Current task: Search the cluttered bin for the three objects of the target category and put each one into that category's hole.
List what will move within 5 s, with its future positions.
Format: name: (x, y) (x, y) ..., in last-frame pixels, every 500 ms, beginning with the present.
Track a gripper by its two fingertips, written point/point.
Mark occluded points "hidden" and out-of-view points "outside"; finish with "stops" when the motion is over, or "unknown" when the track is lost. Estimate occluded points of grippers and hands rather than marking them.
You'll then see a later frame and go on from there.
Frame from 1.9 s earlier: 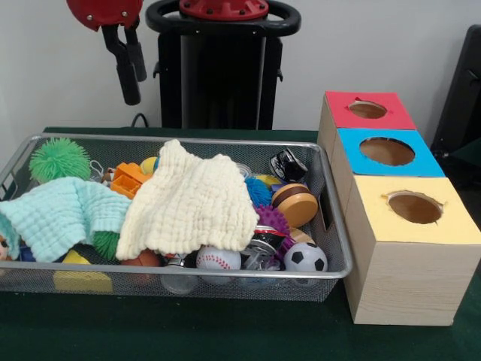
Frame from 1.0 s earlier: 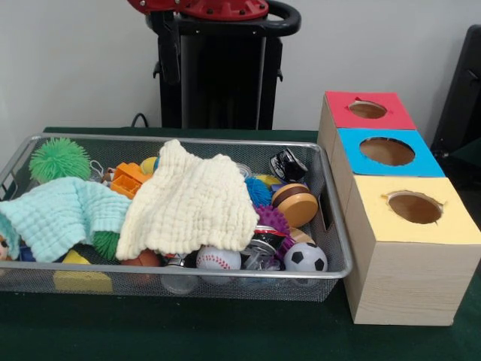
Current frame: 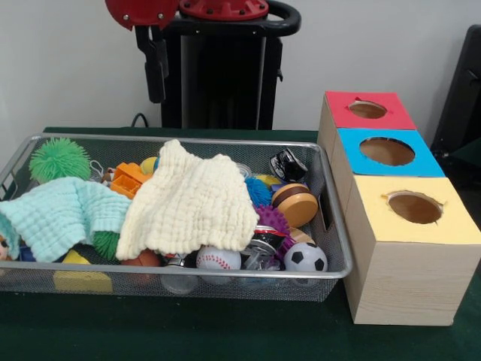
gripper: (162, 79)/(162, 98) (167, 109)/(166, 128) (190, 128)/(191, 148) (245, 162)/(250, 182) (274, 181)/(277, 201) (257, 192)/(259, 213) (250, 215)/(254, 237) (232, 224)/(237, 247) (197, 213)/(200, 236) (183, 206)/(183, 230) (185, 205)/(186, 229)

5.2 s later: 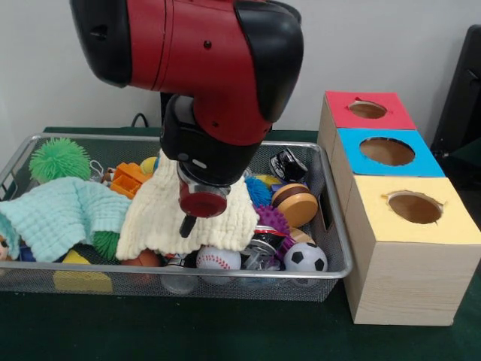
cream cloth: (191, 205) (190, 205) (186, 206) (186, 206) (186, 204) (182, 189) (164, 162) (147, 138) (140, 118) (142, 88) (157, 58)
gripper: (187, 208)/(187, 232) (185, 212)/(185, 236) (180, 213)/(179, 237) (179, 226)/(179, 228) (178, 224)/(178, 224) (175, 182)/(175, 182) (163, 126)/(163, 126) (153, 86)/(153, 86) (135, 48)/(135, 48) (126, 11)/(126, 11) outside

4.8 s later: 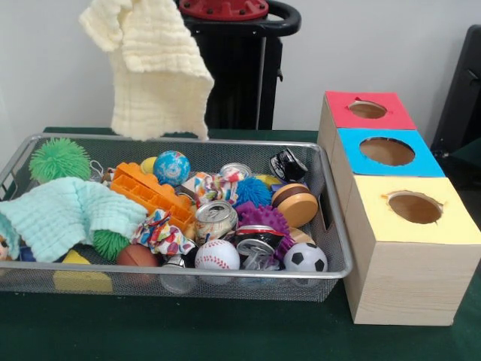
cream cloth: (152, 61) (165, 54) (167, 64) (168, 74) (170, 189) stops
gripper: outside outside outside outside outside/(152, 9) outside/(178, 17) (241, 33)/(234, 51) (247, 74)/(240, 90) (259, 96)/(252, 112) (287, 117)/(270, 131) (283, 143)/(259, 156)

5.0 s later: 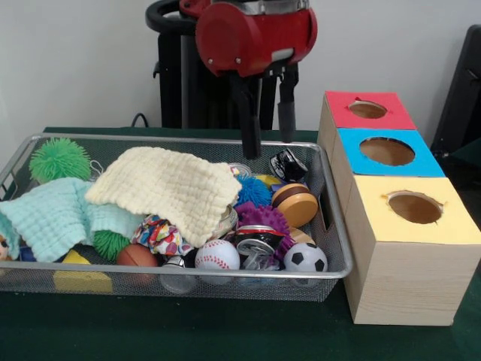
gripper: (283, 144)/(259, 157) (264, 174)/(239, 189) (256, 214)/(232, 230) (250, 225)/(226, 241) (244, 226)/(218, 242) (256, 219)/(233, 237) (282, 197)/(266, 218) (274, 199)/(260, 220) (263, 204)/(250, 225) (271, 216)/(258, 237) (274, 226)/(260, 247)

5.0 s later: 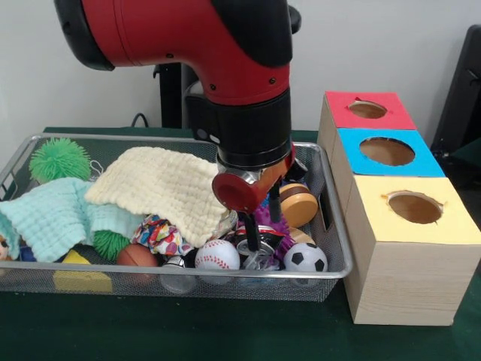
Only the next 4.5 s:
gripper: (274, 226)/(260, 247) (277, 232)/(266, 253) (278, 240)/(268, 261) (269, 248)/(259, 269) (262, 258)/(253, 280) (264, 260)/(256, 281) (262, 251)/(253, 272) (263, 235)/(254, 255) (261, 222)/(252, 244) (259, 210)/(250, 233)

